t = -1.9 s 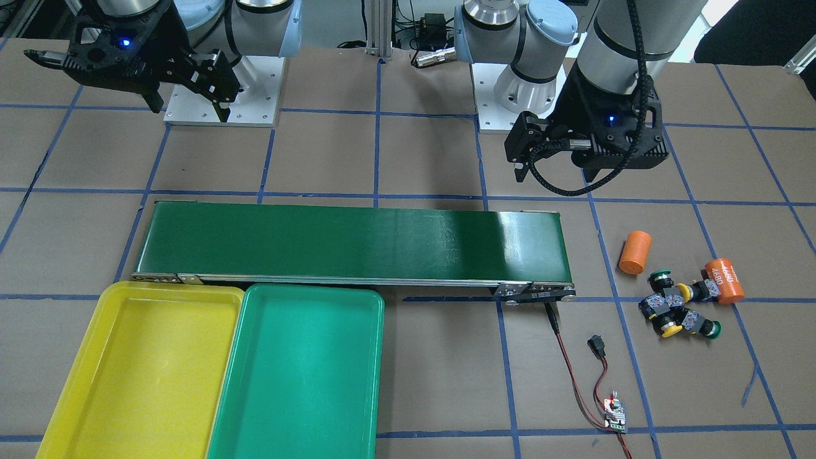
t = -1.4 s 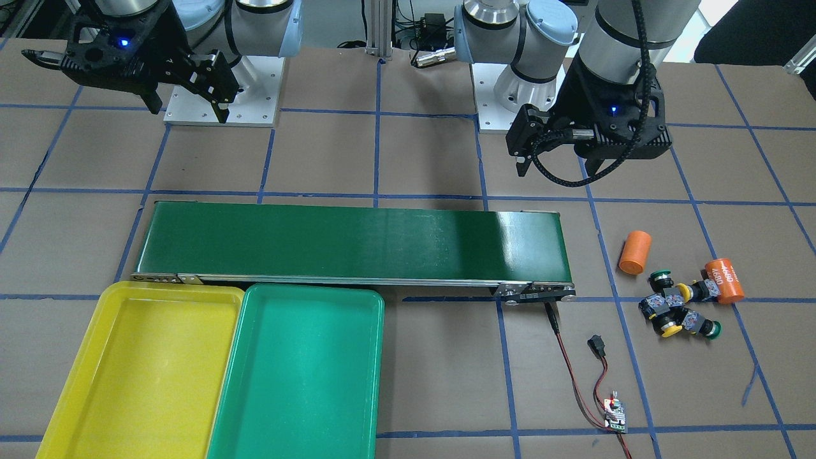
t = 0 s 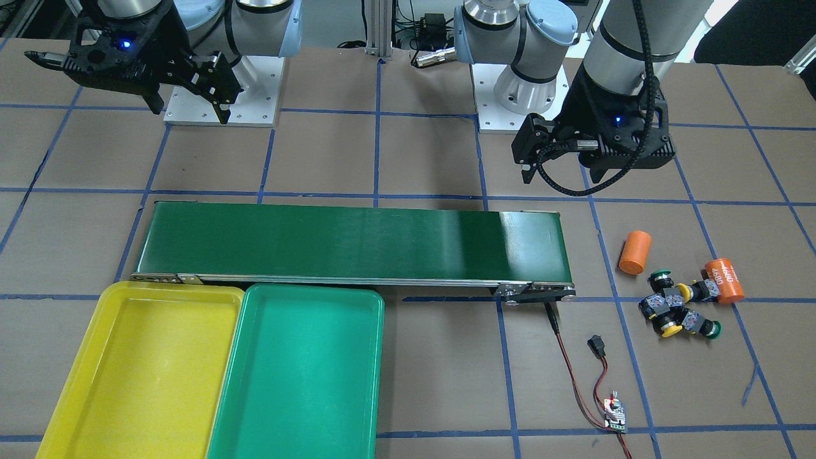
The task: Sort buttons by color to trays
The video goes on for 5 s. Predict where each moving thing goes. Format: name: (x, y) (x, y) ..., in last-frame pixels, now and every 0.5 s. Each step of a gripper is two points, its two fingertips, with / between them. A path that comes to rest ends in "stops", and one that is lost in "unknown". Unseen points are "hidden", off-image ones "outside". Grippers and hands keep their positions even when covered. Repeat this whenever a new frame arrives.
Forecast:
plain orange cylinder: (635, 251) (635, 251) (635, 251) (635, 251) (635, 252) (634, 254) (634, 257) (608, 254) (569, 249) (530, 243) (508, 239)
robot's left gripper: (589, 179)/(528, 179) (590, 179)/(528, 179) (625, 198)/(567, 196) (660, 239)/(610, 232) (661, 245)/(618, 230) (647, 252)/(610, 235) (643, 258)/(623, 246) (628, 270)/(611, 252) (579, 260)/(567, 237) (533, 254)/(526, 232) (527, 260)/(516, 223)

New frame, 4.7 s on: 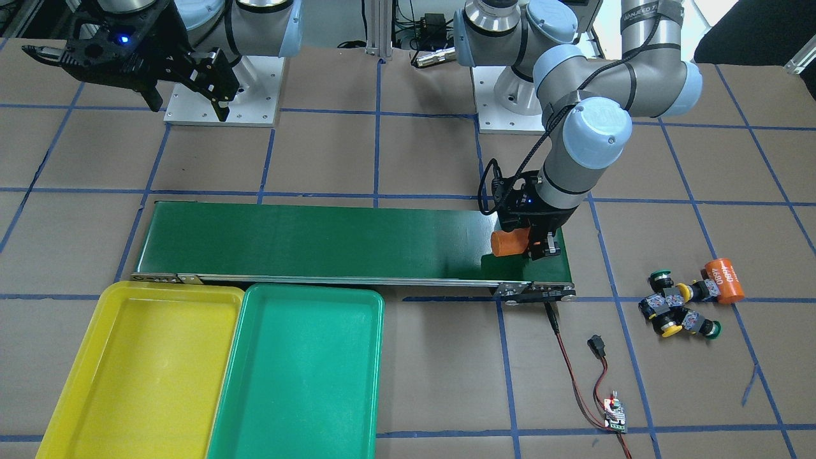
plain orange cylinder: (514, 241) (504, 238) (493, 235) (484, 235) (475, 237) (466, 237) (457, 237) (448, 237) (439, 237) (430, 237) (421, 237)
orange cylinder with white numbers: (724, 280) (724, 280) (724, 280) (724, 280) (725, 281) (726, 281) (721, 280) (689, 272) (658, 263) (623, 254) (570, 240)
robot's left gripper: (526, 255)/(520, 233) (531, 261)/(518, 220) (593, 261)/(568, 222) (699, 257)/(658, 226) (742, 267)/(696, 255) (748, 278)/(705, 270) (736, 275)/(707, 271) (737, 271)/(714, 266) (705, 269)/(684, 252) (629, 267)/(616, 244) (550, 246)/(546, 223)
robot's right gripper: (223, 117)/(161, 108) (223, 116)/(162, 107) (215, 118)/(154, 108) (202, 121)/(140, 108) (194, 121)/(132, 108) stops

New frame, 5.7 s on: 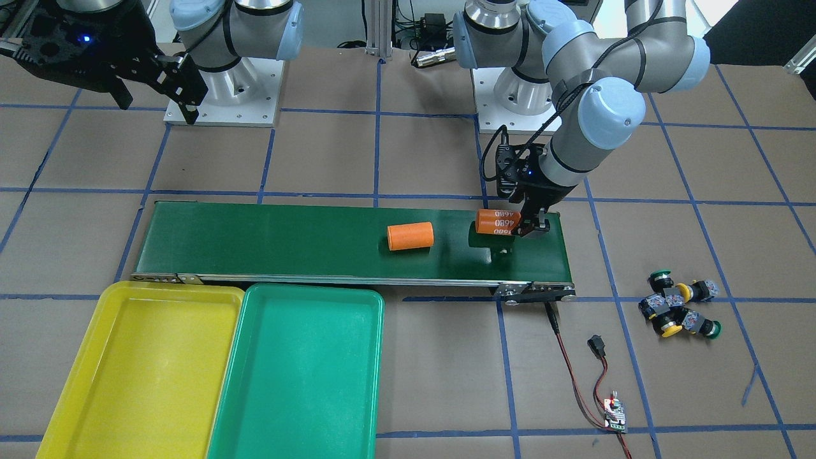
plain orange cylinder: (411, 236) (402, 236) (393, 236) (385, 235) (376, 235) (367, 235) (358, 235) (350, 235) (342, 234) (333, 234) (325, 233)
orange cylinder with white numbers: (498, 222) (491, 235) (484, 246) (475, 227) (467, 246) (457, 243) (450, 238) (442, 238) (434, 245) (426, 241) (418, 238)
yellow push button: (697, 291) (697, 291) (697, 291) (697, 291) (697, 291) (697, 291) (697, 289) (697, 281) (676, 266) (588, 250) (521, 238)
robot's left gripper: (515, 231)/(513, 205) (532, 242)/(522, 202) (627, 257)/(594, 220) (694, 295)/(648, 266) (740, 325)/(691, 301) (716, 310)/(686, 274) (694, 299)/(678, 269) (695, 292)/(686, 276) (677, 279)/(670, 260) (574, 263)/(575, 244) (510, 248)/(510, 231)
robot's right gripper: (192, 120)/(130, 107) (192, 120)/(130, 107) (183, 120)/(120, 105) (183, 120)/(119, 104) (185, 120)/(122, 104) (185, 120)/(122, 105) (185, 120)/(122, 105) (185, 120)/(122, 105) (198, 118)/(137, 107) (221, 114)/(162, 108) (225, 110)/(166, 103)

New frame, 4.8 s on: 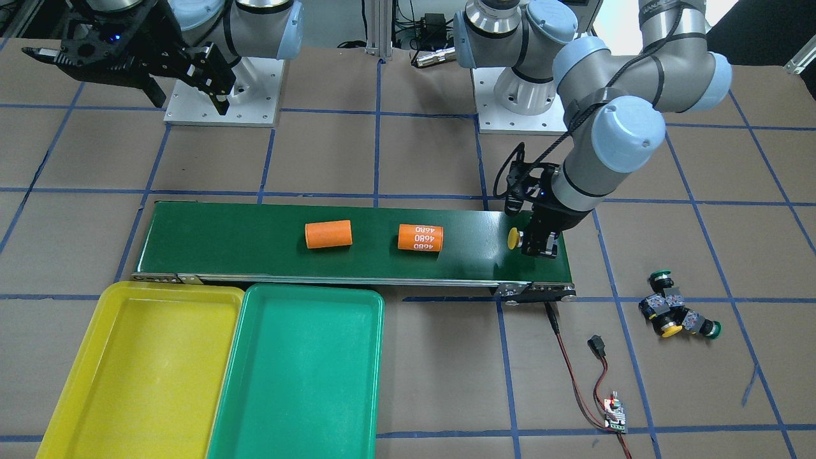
plain orange cylinder: (328, 233) (320, 233) (311, 233) (301, 233) (292, 232) (284, 232) (275, 232) (266, 232) (256, 232) (247, 232) (238, 231)
orange cylinder with white numbers: (421, 238) (412, 238) (402, 238) (393, 238) (384, 238) (375, 238) (367, 237) (357, 237) (348, 237) (340, 237) (331, 237)
yellow push button: (529, 240) (505, 234) (494, 236) (485, 240) (476, 243) (467, 243) (459, 242) (450, 242) (441, 242) (433, 242) (424, 242)
green push button: (701, 325) (701, 325) (701, 325) (701, 325) (701, 325) (701, 325) (701, 323) (702, 312) (702, 301) (612, 277) (520, 252)
robot's left gripper: (525, 251)/(526, 233) (499, 243)/(498, 226) (520, 253)/(514, 220) (589, 269)/(571, 236) (683, 300)/(664, 261) (718, 332)/(707, 294) (696, 339)/(691, 308) (694, 337)/(691, 316) (688, 315)/(683, 292) (585, 287)/(580, 264) (493, 261)/(489, 239)

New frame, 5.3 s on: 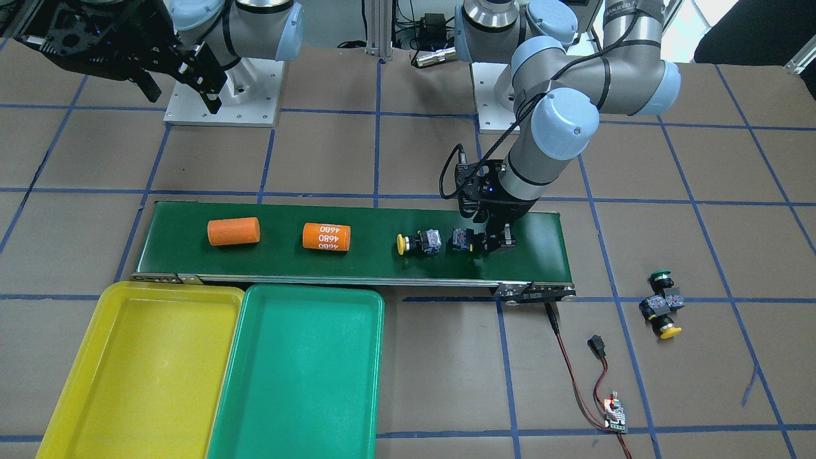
plain orange cylinder: (233, 231) (224, 230) (215, 229) (206, 229) (196, 229) (187, 229) (179, 229) (170, 229) (161, 228) (150, 230) (124, 247)
orange cylinder with white numbers: (326, 237) (317, 236) (308, 236) (299, 236) (290, 235) (281, 235) (272, 235) (264, 235) (255, 234) (246, 233) (238, 233)
yellow push button: (420, 242) (410, 242) (401, 241) (393, 241) (384, 241) (375, 241) (367, 240) (358, 240) (350, 240) (342, 240) (334, 240)
green push button: (473, 240) (466, 244) (460, 247) (451, 247) (443, 247) (434, 247) (426, 247) (418, 246) (410, 246) (402, 246) (394, 245)
green push button: (667, 289) (667, 289) (667, 289) (667, 289) (667, 289) (660, 285) (636, 272) (613, 259) (571, 243) (488, 226) (475, 232)
robot's left gripper: (482, 247)/(478, 223) (505, 237)/(496, 203) (597, 254)/(572, 222) (660, 285)/(626, 257) (691, 296)/(648, 272) (680, 294)/(646, 280) (681, 293)/(662, 284) (669, 275)/(652, 261) (572, 254)/(565, 236) (483, 237)/(485, 220) (482, 244)/(484, 215)
robot's right gripper: (215, 110)/(159, 99) (211, 114)/(156, 100) (196, 137)/(163, 104) (203, 155)/(189, 113) (229, 170)/(214, 129) (239, 183)/(225, 142) (246, 194)/(233, 153) (271, 221)/(258, 180) (294, 246)/(283, 204) (319, 264)/(308, 223) (326, 264)/(315, 224)

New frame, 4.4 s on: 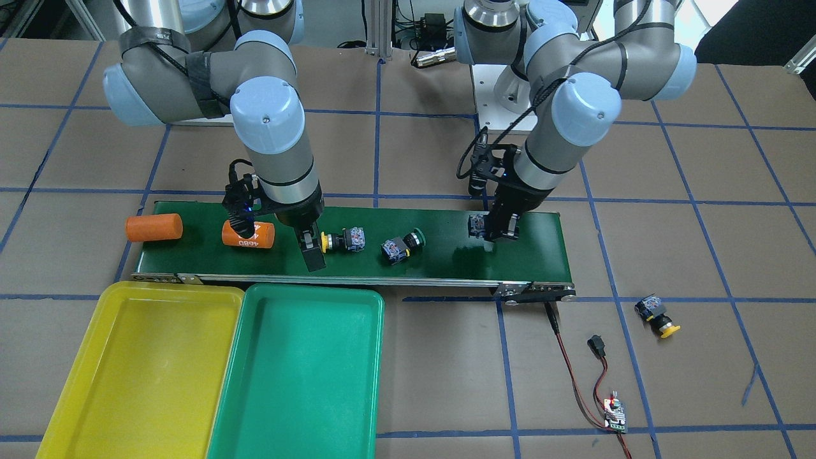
plain orange cylinder: (154, 227) (128, 244) (101, 262) (92, 261) (87, 255) (84, 251) (84, 251) hidden hidden (84, 251) (84, 251)
orange cylinder with white numbers: (247, 233) (239, 233) (231, 233) (223, 233) (214, 232) (205, 232) (197, 232) (189, 231) (180, 231) (172, 231) (163, 230)
yellow push button: (343, 240) (335, 240) (327, 240) (309, 246) (289, 254) (243, 271) (156, 304) (156, 327) (168, 340) (184, 349) (186, 351)
green push button: (403, 246) (395, 245) (387, 245) (379, 245) (370, 245) (362, 245) (354, 245) (346, 244) (338, 244) (330, 244) (322, 244)
green push button: (490, 226) (477, 231) (464, 236) (455, 237) (447, 236) (439, 236) (431, 236) (422, 236) (415, 236) (408, 236) (400, 236)
yellow push button: (659, 316) (659, 316) (659, 316) (662, 317) (665, 318) (667, 316) (654, 299) (580, 257) (534, 245) (494, 241) (483, 240)
robot's left gripper: (493, 239)/(494, 222) (474, 240)/(478, 213) (565, 270)/(556, 234) (628, 299)/(634, 267) (645, 315)/(658, 289) (649, 321)/(657, 305) (641, 305)/(645, 287) (570, 265)/(570, 245) (495, 242)/(492, 222) (490, 242)/(483, 213) (513, 228)/(495, 187)
robot's right gripper: (317, 263)/(307, 222) (325, 264)/(315, 224) (328, 261)/(317, 221) (327, 257)/(316, 218) (313, 254)/(309, 235) (247, 283)/(247, 262) (150, 315)/(157, 293) (148, 342)/(157, 320) (173, 349)/(185, 316) (183, 344)/(195, 296) (237, 312)/(241, 266)

